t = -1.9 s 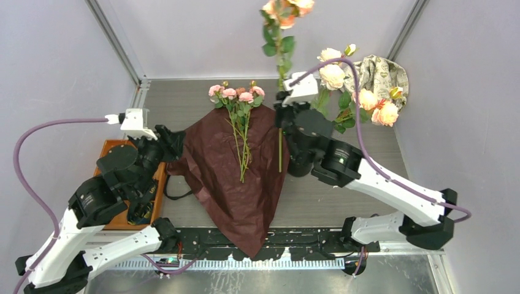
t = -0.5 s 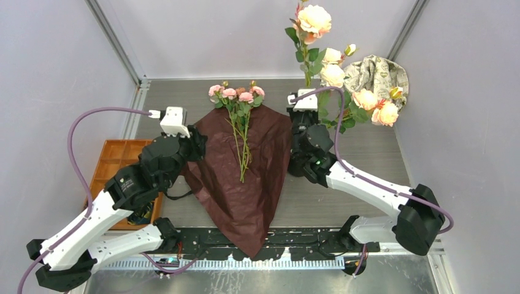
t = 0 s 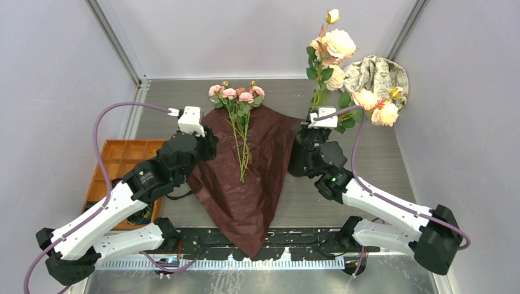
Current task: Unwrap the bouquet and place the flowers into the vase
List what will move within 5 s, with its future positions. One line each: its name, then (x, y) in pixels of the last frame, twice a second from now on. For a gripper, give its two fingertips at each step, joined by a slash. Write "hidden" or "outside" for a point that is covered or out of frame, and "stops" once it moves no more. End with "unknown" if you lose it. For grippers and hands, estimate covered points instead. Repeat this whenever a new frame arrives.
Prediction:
peach rose stem: (325, 73) (319, 104) (309, 102) (305, 98) (301, 94) stops
pink rose stem: (229, 119) (229, 119) (229, 119) (229, 119) (229, 119) (229, 119) (229, 119) (222, 111) (205, 88) (231, 71) (277, 57)
left gripper: (217, 138)/(213, 156) (226, 140)/(222, 157) (235, 140)/(231, 157) (235, 131)/(229, 144) (235, 121)/(226, 130) (236, 110)/(224, 117) (234, 109)/(225, 114) (224, 105)/(220, 107) (208, 86)/(205, 89) (237, 75)/(235, 81) (282, 65)/(280, 70)
right gripper: (309, 119)/(314, 117) (306, 134)/(312, 131) (315, 164)/(322, 142) (320, 162)/(330, 147) (324, 159)/(339, 151) (327, 158)/(344, 154) (330, 160)/(347, 157) (332, 161)/(348, 159) (332, 162)/(348, 160) (333, 164)/(348, 161) (338, 168)/(352, 165)

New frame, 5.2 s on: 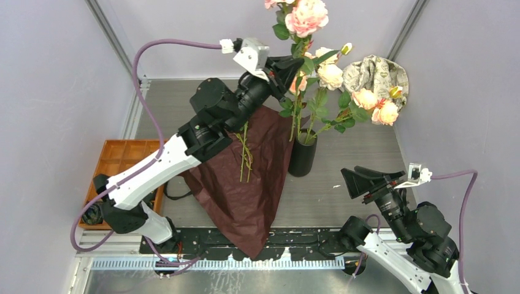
pink rose stem: (298, 50) (315, 54) (313, 64) (304, 83) (297, 92) (291, 98) (285, 104) stops
left gripper: (302, 60)/(300, 65) (318, 59)/(315, 64) (315, 75)/(313, 80) (307, 97)/(304, 102) (292, 112)/(288, 121) (276, 127)/(269, 140) (259, 141)/(250, 159) (208, 145)/(201, 167) (178, 150)/(177, 171) (170, 153)/(171, 174) (173, 152)/(175, 173)
right gripper: (340, 170)/(355, 166) (340, 170)/(355, 166) (340, 170)/(355, 166) (340, 170)/(355, 166) (339, 168)/(354, 165) (336, 167)/(353, 162) (334, 165)/(351, 160) (297, 134)/(317, 128) (215, 150)/(228, 138) (200, 153)/(211, 169) (212, 125)/(224, 125)

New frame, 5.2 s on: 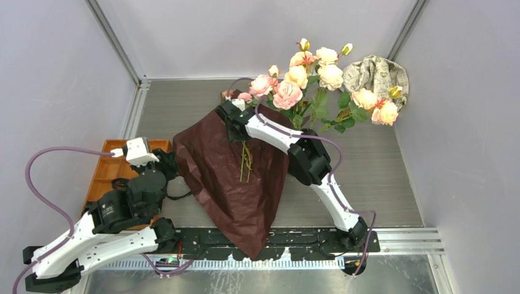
pink rose stem: (284, 104) (284, 104) (284, 104) (284, 104) (284, 104) (299, 115) (293, 123) (285, 115) (281, 112) stops
pink rose stem: (248, 120) (248, 120) (248, 120) (247, 125) (236, 132) (218, 126) (248, 112) (283, 100) (287, 73) (328, 58) (325, 61)
left gripper: (175, 152)/(176, 172) (177, 151)/(179, 172) (178, 151)/(180, 171) (180, 152)/(181, 173) (177, 153)/(179, 174) (175, 154)/(177, 175) (177, 155)/(178, 175) (183, 155)/(184, 174) (190, 154)/(191, 173) stops
right gripper: (218, 111)/(230, 104) (221, 110)/(232, 103) (224, 108)/(232, 103) (221, 115)/(227, 110) (212, 130)/(217, 126) (220, 144)/(224, 140) (260, 151)/(263, 146) (293, 144)/(295, 139) (291, 111)/(296, 107) (319, 85)/(325, 83) (313, 87)/(318, 86)

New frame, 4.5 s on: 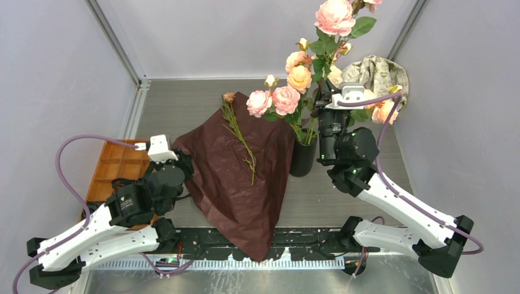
pink rose stem: (331, 57) (325, 61) (327, 73) (328, 86) (327, 97) (330, 103) (333, 109) stops
left gripper: (190, 154)/(192, 173) (189, 155)/(191, 174) (192, 155)/(193, 173) (195, 154)/(195, 173) (198, 155)/(199, 173) (208, 152)/(209, 171) (218, 150)/(219, 168) (229, 141)/(226, 157) (240, 130)/(227, 142) (244, 127)/(225, 137) (242, 121)/(222, 129)
right gripper: (321, 83)/(327, 81) (312, 88)/(318, 86) (314, 103)/(319, 102) (315, 118)/(321, 117) (312, 129)/(319, 127) (311, 135)/(323, 132) (310, 142)/(326, 137) (318, 154)/(335, 147) (333, 168)/(346, 160) (337, 172)/(350, 164) (340, 173)/(353, 165)

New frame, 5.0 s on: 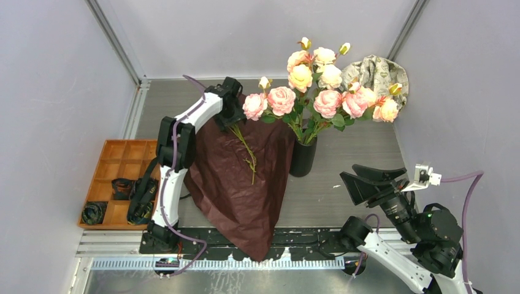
rust-orange rose stem: (239, 133) (239, 133) (238, 133) (236, 133) (222, 124) (204, 120) (194, 120) (253, 104) (309, 95) (317, 70) (309, 73)
left gripper: (242, 121)/(222, 129) (240, 116)/(222, 125) (237, 116)/(224, 122) (230, 117)/(225, 120) (214, 104)/(210, 108) (198, 105)/(194, 111) (194, 111)/(190, 116) (256, 100)/(253, 105) (310, 94)/(307, 100) (320, 65)/(316, 70) (312, 66)/(309, 71)
right gripper: (340, 173)/(353, 165) (338, 173)/(351, 165) (336, 173)/(349, 166) (334, 173)/(347, 166) (334, 173)/(346, 166) (333, 172)/(345, 166) (332, 172)/(344, 166) (339, 171)/(353, 166) (350, 171)/(364, 167) (355, 171)/(371, 167) (354, 171)/(370, 167)

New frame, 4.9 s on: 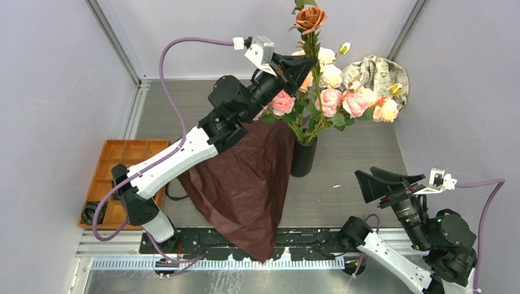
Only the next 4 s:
pink rose stem: (280, 112) (275, 117) (271, 118) (272, 115) (282, 106) stops
rust-orange rose stem: (311, 67) (302, 91) (308, 102) (313, 112) (317, 120) (319, 125) (321, 129) stops
left gripper: (316, 59)/(313, 64) (302, 87)/(299, 92) (308, 100)/(305, 106) (314, 115)/(311, 121) (309, 130)/(303, 139) (285, 136)/(273, 152) (260, 142)/(244, 164) (209, 146)/(196, 172) (179, 150)/(171, 177)
right gripper: (355, 171)/(371, 167) (353, 171)/(368, 167) (348, 171)/(364, 168) (345, 171)/(361, 168) (345, 171)/(363, 168) (349, 169)/(368, 169) (353, 168)/(373, 169) (367, 163)/(374, 182) (375, 161)/(377, 185)

